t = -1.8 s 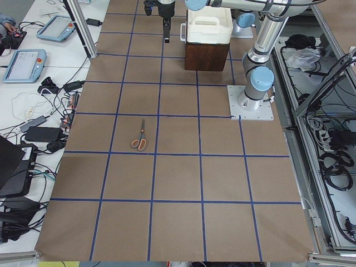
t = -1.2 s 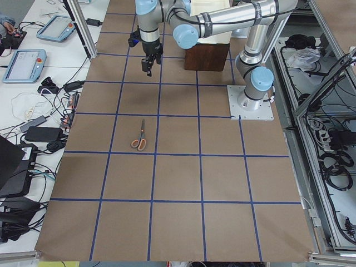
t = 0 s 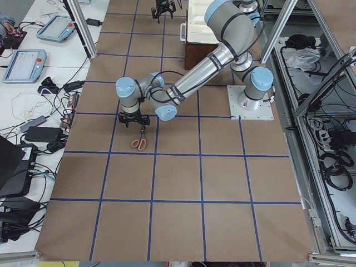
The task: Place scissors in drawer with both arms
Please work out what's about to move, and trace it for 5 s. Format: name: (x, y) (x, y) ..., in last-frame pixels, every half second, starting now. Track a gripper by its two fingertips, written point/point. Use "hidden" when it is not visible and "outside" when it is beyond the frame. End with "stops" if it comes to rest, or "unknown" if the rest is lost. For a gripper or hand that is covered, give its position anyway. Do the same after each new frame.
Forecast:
orange-handled scissors: (140, 139) (140, 139) (140, 139) (140, 139) (140, 139) (140, 139) (140, 139) (139, 136) (138, 131) (137, 123) (139, 102)
robot's left gripper: (129, 125)/(145, 126) (132, 131)/(147, 135) (134, 133)/(149, 136) (136, 134)/(151, 136) (136, 135)/(150, 137) (137, 136)/(150, 138) (140, 137)/(148, 138) (140, 136)/(146, 137) (138, 132)/(144, 133) (136, 119)/(143, 120) (139, 97)/(145, 98)
robot's right gripper: (160, 23)/(172, 18) (163, 29)/(175, 25) (165, 34)/(177, 30) (168, 36)/(180, 33) (171, 36)/(183, 32) (172, 36)/(184, 31) (173, 37)/(185, 32) (173, 38)/(185, 33) (174, 40)/(185, 35) (173, 41)/(185, 36) (169, 42)/(180, 38)

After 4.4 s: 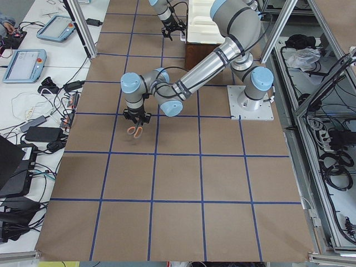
orange-handled scissors: (136, 126) (139, 105) (144, 87) (152, 71) (159, 60) (162, 56) (163, 54) stops
wooden drawer with white handle: (198, 36) (198, 36) (196, 36) (191, 36) (186, 36) (180, 36) (178, 36) (175, 36) stops
robot's left gripper: (137, 122)/(143, 123) (138, 99)/(145, 101) (143, 84)/(150, 86) (151, 70)/(158, 71) (158, 59)/(164, 59) (161, 55)/(167, 55) (162, 51)/(169, 51) stops
robot's right gripper: (174, 41)/(185, 36) (169, 42)/(181, 38) (166, 42)/(178, 38) (163, 42)/(175, 38) (160, 42)/(171, 38) (156, 43)/(168, 39) (154, 43)/(166, 38) (151, 43)/(163, 39) (149, 42)/(161, 38) stops

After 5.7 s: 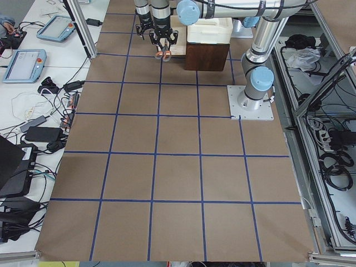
orange-handled scissors: (164, 51) (164, 51) (164, 51) (164, 51) (168, 43) (169, 38) (169, 34) stops
robot's left gripper: (162, 51)/(169, 51) (162, 51)/(169, 51) (162, 51)/(169, 51) (163, 51)/(169, 51) (165, 44)/(172, 44) (170, 36)/(176, 36) (166, 32)/(172, 32) (167, 31)/(173, 31) (168, 33)/(173, 32) stops
robot's right gripper: (145, 41)/(157, 37) (145, 41)/(157, 37) (145, 41)/(157, 37) (145, 32)/(157, 28) (144, 18)/(155, 12) (144, 1)/outside outside outside outside stops

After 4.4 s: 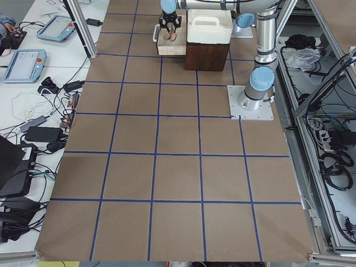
robot's left gripper: (169, 34)/(175, 34) (170, 34)/(175, 34) (171, 35)/(176, 35) (170, 37)/(176, 37) (171, 39)/(176, 39) (169, 39)/(178, 38) (166, 29)/(179, 29) (158, 18)/(172, 16) (157, 27)/(168, 19) (172, 41)/(174, 31) (178, 42)/(176, 32)

